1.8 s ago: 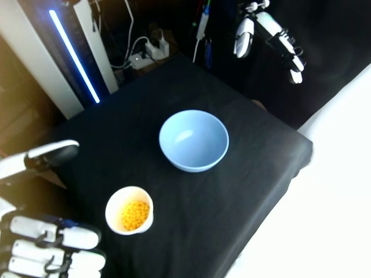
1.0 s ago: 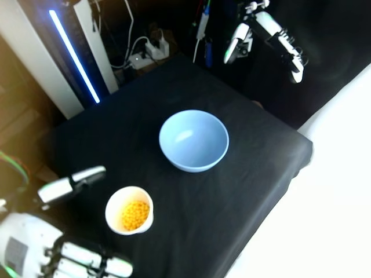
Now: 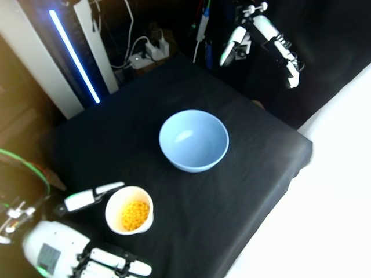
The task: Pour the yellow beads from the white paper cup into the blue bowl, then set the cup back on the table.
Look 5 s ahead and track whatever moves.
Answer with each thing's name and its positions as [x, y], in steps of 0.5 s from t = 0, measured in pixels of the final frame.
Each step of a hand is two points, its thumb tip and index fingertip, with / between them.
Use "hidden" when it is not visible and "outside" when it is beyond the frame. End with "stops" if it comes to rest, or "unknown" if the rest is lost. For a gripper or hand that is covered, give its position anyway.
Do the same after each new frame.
white paper cup: [129, 211] [129, 211] [129, 211] [130, 210] [131, 208] [132, 206] [132, 204] [131, 201] [130, 199] [137, 186] [147, 172]
yellow beads: [134, 215] [134, 215] [134, 215] [134, 214] [134, 212] [134, 210] [133, 208] [131, 206] [129, 204] hidden hidden
left robot hand: [123, 185]/[151, 269] [130, 181]/[157, 274] [136, 181]/[159, 275] [140, 179]/[163, 270] [141, 175]/[168, 256] [143, 170]/[172, 241] [144, 169]/[171, 228] [144, 170]/[165, 217] [144, 170]/[159, 206] [149, 159]/[167, 192] [156, 146]/[178, 177]
right robot hand: [221, 65]/[291, 87] [221, 66]/[291, 89] [220, 67]/[290, 90] [220, 68]/[289, 92] [220, 70]/[287, 94] [220, 72]/[286, 95] [219, 74]/[285, 97] [219, 75]/[284, 97] [218, 76]/[283, 98] stops

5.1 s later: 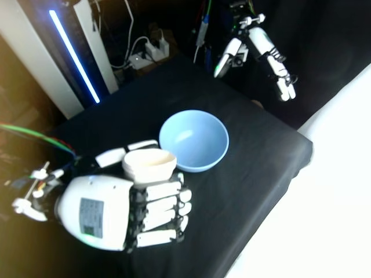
white paper cup: [148, 169] [158, 164] [168, 157] [177, 149] [183, 143] [186, 138] [186, 135] [185, 135] [184, 134] [185, 132] [182, 134]
left robot hand: [157, 143]/[180, 174] [164, 141]/[188, 171] [165, 141]/[198, 167] [163, 142]/[210, 160] [169, 141]/[215, 154] [172, 139]/[217, 150] [173, 137]/[217, 148] [172, 136]/[216, 145] [172, 135]/[217, 143] [173, 134]/[217, 143] [165, 133]/[217, 148]
right robot hand: [215, 76]/[283, 100] [215, 78]/[283, 102] [214, 80]/[282, 103] [210, 83]/[276, 108] [206, 82]/[269, 113] stops

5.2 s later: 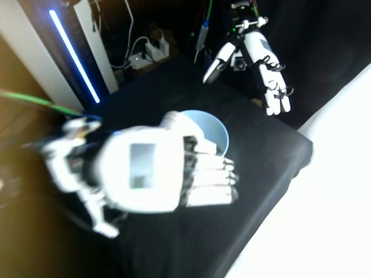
white paper cup: [180, 135] [158, 148] [132, 175] [128, 179] [126, 186] [124, 194] [122, 202] [125, 203] [122, 199] [115, 196] [111, 197]
left robot hand: [161, 133]/[217, 151] [142, 135]/[196, 161] [149, 153]/[174, 181] [136, 138]/[183, 205] [134, 147]/[179, 216] [132, 158]/[174, 225] [131, 169]/[168, 234] [135, 170]/[171, 237] [132, 167]/[169, 234] [126, 163]/[164, 234] [120, 160]/[159, 232]
right robot hand: [204, 82]/[270, 115] [205, 82]/[270, 114] [206, 83]/[268, 115] [205, 82]/[270, 113] [203, 84]/[267, 114] [202, 86]/[263, 116] [201, 87]/[259, 118] [201, 87]/[260, 117] stops

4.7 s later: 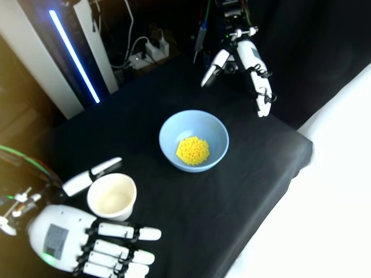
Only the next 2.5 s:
left robot hand: [122, 161]/[161, 234] [118, 160]/[157, 231] [113, 158]/[154, 228] [109, 158]/[149, 225] [103, 161]/[142, 229] [100, 159]/[140, 227]
right robot hand: [202, 87]/[260, 116] [203, 87]/[263, 115] [204, 87]/[266, 114] [205, 86]/[268, 113] [205, 84]/[269, 111] [206, 83]/[272, 109]

